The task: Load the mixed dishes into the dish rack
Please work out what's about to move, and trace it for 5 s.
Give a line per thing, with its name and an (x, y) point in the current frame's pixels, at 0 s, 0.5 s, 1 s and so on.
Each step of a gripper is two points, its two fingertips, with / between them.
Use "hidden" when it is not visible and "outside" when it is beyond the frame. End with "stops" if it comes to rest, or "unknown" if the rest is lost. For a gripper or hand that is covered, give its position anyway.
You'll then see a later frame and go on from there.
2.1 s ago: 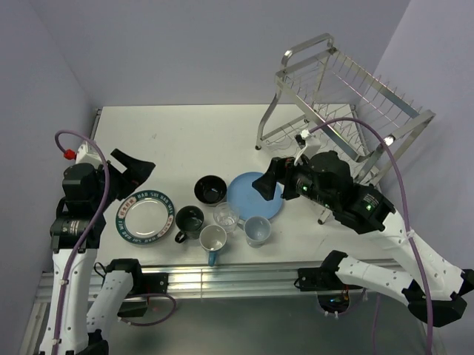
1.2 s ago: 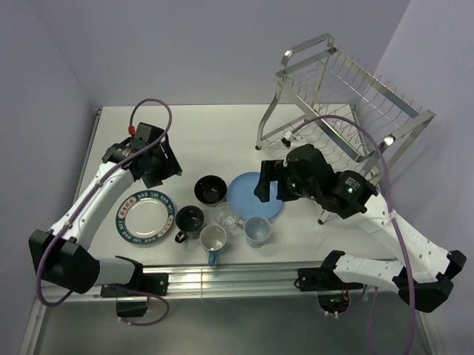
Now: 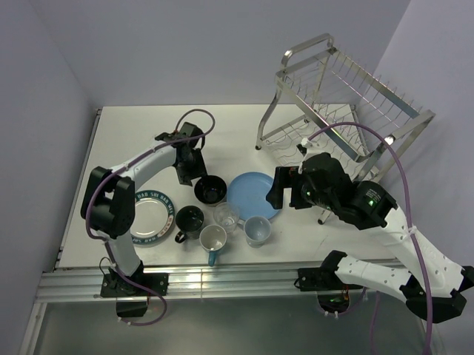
tan bowl with black interior: (210, 190) (210, 190) (210, 190) (209, 190) (207, 190) (204, 191) (198, 184) (224, 165) (271, 161) (304, 173) (316, 175)
robot's left gripper: (192, 184)/(204, 181) (196, 181)/(207, 179) (213, 185)/(224, 183) (219, 188)/(230, 186) (218, 193)/(225, 193) (218, 194)/(223, 193) (214, 188)/(214, 188) (235, 144)/(235, 144) (279, 154)/(279, 153) (308, 168)/(308, 167) (318, 170)/(318, 169)
robot's right gripper: (267, 196)/(294, 193) (266, 196)/(293, 194) (269, 197)/(296, 195) (276, 197)/(302, 197) (275, 198)/(302, 198) (275, 199)/(302, 199) (276, 200)/(303, 200) (277, 196)/(303, 196) (288, 187)/(312, 187) (291, 188)/(316, 189) (294, 188)/(317, 191)

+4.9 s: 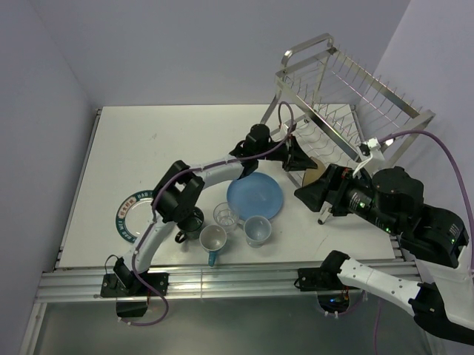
tan bowl with black interior: (314, 175) (320, 176) (321, 178) stops
two-tier metal dish rack: (338, 124) (338, 124) (338, 124) (338, 124) (338, 124) (338, 124) (338, 124) (338, 124) (338, 124) (328, 124) (317, 125)
robot's left gripper: (316, 168)/(316, 167) (323, 169)/(323, 168) (325, 174)/(325, 173) (327, 179)/(327, 178) (326, 174)/(326, 174) (325, 172)/(325, 172) (324, 170)/(324, 170) (318, 172)/(319, 165) (313, 172)/(315, 163) (293, 156)/(299, 148) (280, 163)/(289, 157)

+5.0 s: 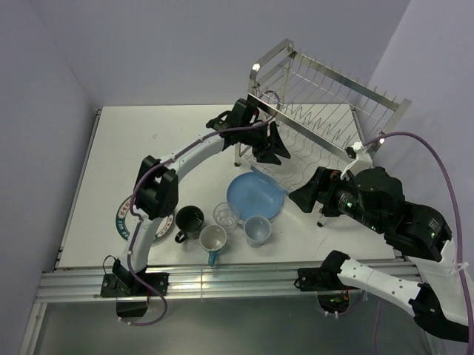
tan bowl with black interior: (320, 181) (320, 181) (320, 181) (320, 181) (317, 180) (311, 176) stops
robot's left gripper: (281, 163)/(290, 157) (284, 185)/(293, 181) (262, 192)/(263, 192) (242, 160)/(242, 160) (243, 141)/(243, 141) (252, 139)/(252, 139) (228, 155)/(236, 150) (218, 167)/(227, 164) (225, 185)/(234, 183) (225, 191)/(232, 189) (233, 192)/(233, 192)

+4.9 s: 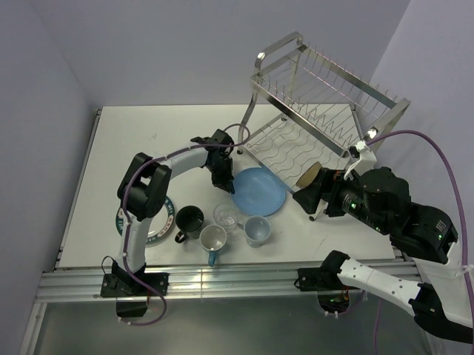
blue plate: (258, 192) (254, 186) (237, 170) (228, 151) (223, 148) (227, 152) (239, 159) (237, 158) (254, 131) (299, 79) (290, 48)
robot's left gripper: (232, 192)/(232, 192) (229, 185)/(229, 185) (210, 166)/(210, 166) (197, 159)/(197, 159) (182, 154)/(182, 154) (196, 156)/(196, 156) (209, 163)/(209, 163) (210, 154)/(217, 151) (186, 126)/(206, 117) (166, 130)/(187, 117) (173, 150)/(197, 138)
robot's right gripper: (292, 192)/(318, 192) (286, 192)/(312, 192) (271, 189)/(297, 187) (252, 176)/(279, 174) (249, 153)/(266, 166) (255, 152)/(273, 159) (259, 157)/(265, 157) (258, 157)/(263, 157) (278, 132)/(282, 132) (319, 91)/(324, 93) (316, 56)/(321, 59)

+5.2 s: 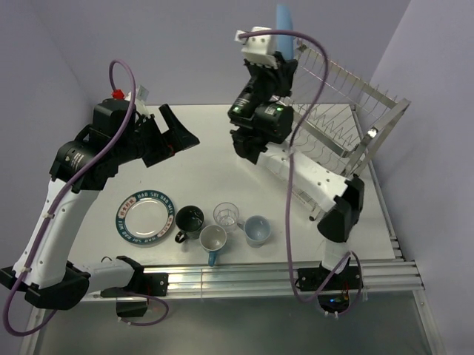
blue plate: (284, 38) (305, 32) (334, 61) (314, 76) (269, 103) (246, 143) (248, 150) (251, 149) (255, 118) (257, 63) (265, 36)
robot's left gripper: (174, 152)/(197, 140) (179, 157)/(202, 145) (194, 123)/(214, 113) (215, 100)/(232, 96) (223, 100)/(236, 107) (232, 104)/(233, 117) (236, 117)/(234, 124) (236, 121)/(236, 122) (238, 92)/(240, 93) (229, 41)/(232, 42) (238, 17)/(241, 18)
robot's right gripper: (292, 59)/(297, 60) (310, 49)/(316, 50) (349, 79)/(355, 82) (297, 112)/(304, 112) (309, 95)/(315, 94) (268, 143)/(273, 141) (273, 144)/(277, 142) (274, 137)/(278, 135) (283, 116)/(315, 112) (318, 162)/(344, 161) (303, 184)/(303, 184)

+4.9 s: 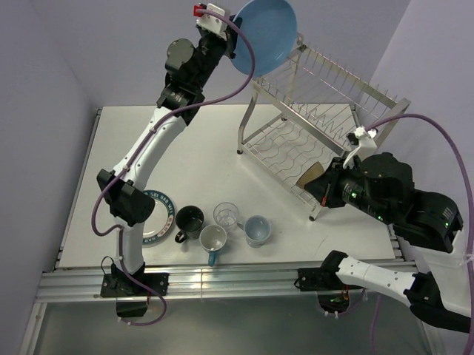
blue plate: (263, 36) (280, 35) (286, 45) (287, 49) (290, 52) stops
robot's left gripper: (237, 17)/(240, 18) (254, 21)/(257, 23) (265, 40)/(268, 41) (267, 41)/(270, 42) (259, 40)/(285, 48) (255, 36)/(287, 45) (191, 46)/(228, 50) (154, 147)/(181, 139) (185, 180)/(210, 178) (198, 174)/(221, 174) (190, 169)/(213, 169)
robot's right gripper: (304, 183)/(304, 183) (296, 188)/(296, 188) (298, 189)/(298, 189) (302, 192)/(302, 192) (303, 193)/(303, 193) (302, 192)/(302, 192) (289, 186)/(289, 186) (234, 189)/(247, 185) (253, 213)/(267, 211) (258, 221)/(272, 219) (260, 223)/(273, 222)

